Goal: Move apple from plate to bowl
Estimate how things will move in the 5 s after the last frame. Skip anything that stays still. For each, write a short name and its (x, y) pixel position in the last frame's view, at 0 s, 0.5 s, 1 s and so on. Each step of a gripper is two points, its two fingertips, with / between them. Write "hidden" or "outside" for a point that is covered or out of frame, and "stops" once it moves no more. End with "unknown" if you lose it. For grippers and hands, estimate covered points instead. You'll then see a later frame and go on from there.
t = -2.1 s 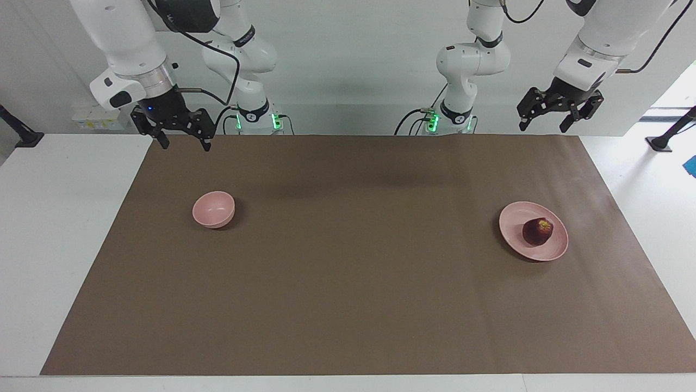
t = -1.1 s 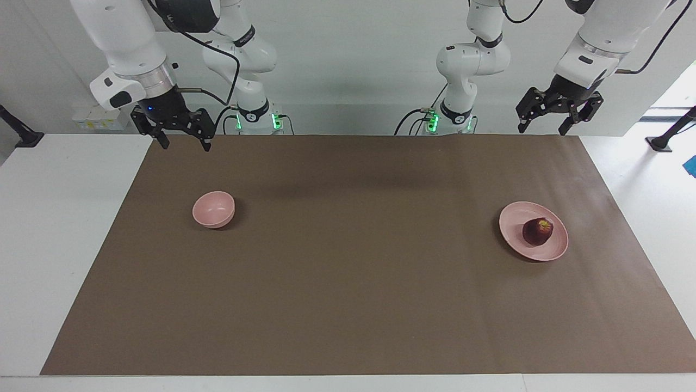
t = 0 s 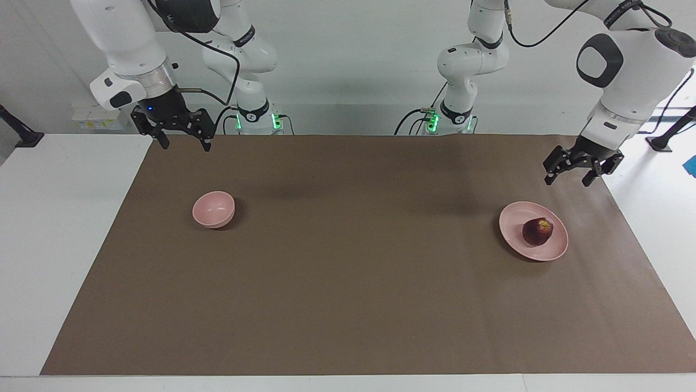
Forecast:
dark red apple: (537, 231) (537, 231) (537, 231) (537, 231) (536, 231) (535, 231) (536, 225) (521, 198) (497, 173) (469, 156) (436, 151)
robot's left gripper: (550, 183)/(585, 184) (537, 213)/(570, 223) (527, 218)/(558, 232) (526, 222)/(556, 237) (521, 223)/(550, 238) (524, 227)/(546, 238) (525, 222)/(547, 232) (511, 192)/(529, 204) (488, 165)/(501, 180) (459, 143)/(467, 160) (409, 142)/(420, 159)
robot's right gripper: (168, 146)/(207, 148) (169, 146)/(208, 148) (169, 146)/(208, 148) (169, 146)/(208, 148) (169, 147)/(208, 149) (175, 150)/(214, 151) (200, 154)/(235, 154) (245, 145)/(273, 152) (288, 140)/(307, 157) (330, 142)/(341, 165) (358, 134)/(367, 161)

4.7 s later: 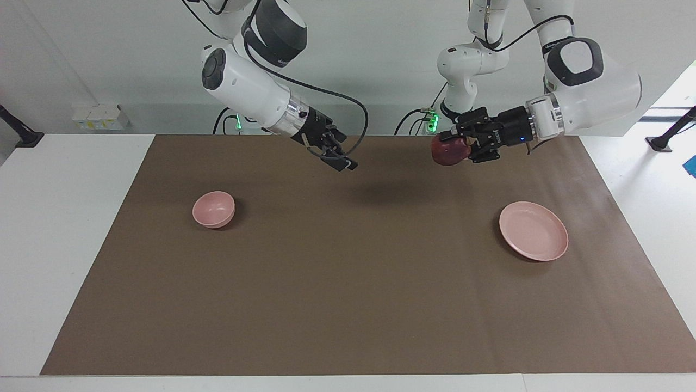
dark red apple: (450, 149) (427, 151) (397, 149) (387, 147) (387, 147) (386, 146) (372, 147) (333, 153) (287, 161) (242, 173) (199, 187)
robot's left gripper: (443, 139)/(451, 157) (403, 141)/(413, 158) (386, 141)/(396, 158) (378, 139)/(388, 156) (377, 140)/(387, 156) (377, 140)/(387, 156) (374, 136)/(386, 151) (397, 140)/(415, 157) (445, 143)/(477, 150) (487, 143)/(524, 146) (519, 140)/(557, 144)
robot's right gripper: (344, 140)/(354, 165) (364, 133)/(371, 161) (373, 135)/(379, 164) (376, 134)/(381, 164) (384, 137)/(387, 162) (384, 137)/(387, 161) (370, 136)/(374, 160) (328, 144)/(335, 167) (278, 157)/(293, 174) (219, 172)/(241, 182) (185, 189)/(209, 193)

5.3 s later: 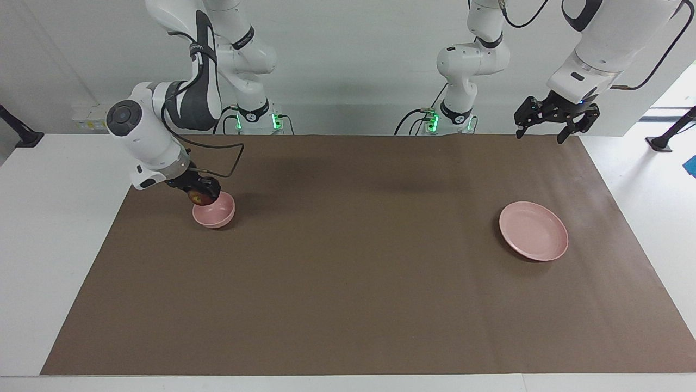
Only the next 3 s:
dark red apple: (203, 192) (211, 203) (215, 208) stops
robot's left gripper: (520, 136)/(558, 140) (520, 136)/(558, 140) (534, 130)/(573, 133) (536, 123)/(576, 126) (537, 123)/(577, 126) (536, 123)/(576, 125) (531, 124)/(570, 125)
robot's right gripper: (192, 193)/(215, 197) (202, 206)/(223, 210) (185, 198)/(215, 203) (155, 182)/(189, 188) (154, 150)/(191, 155) stops

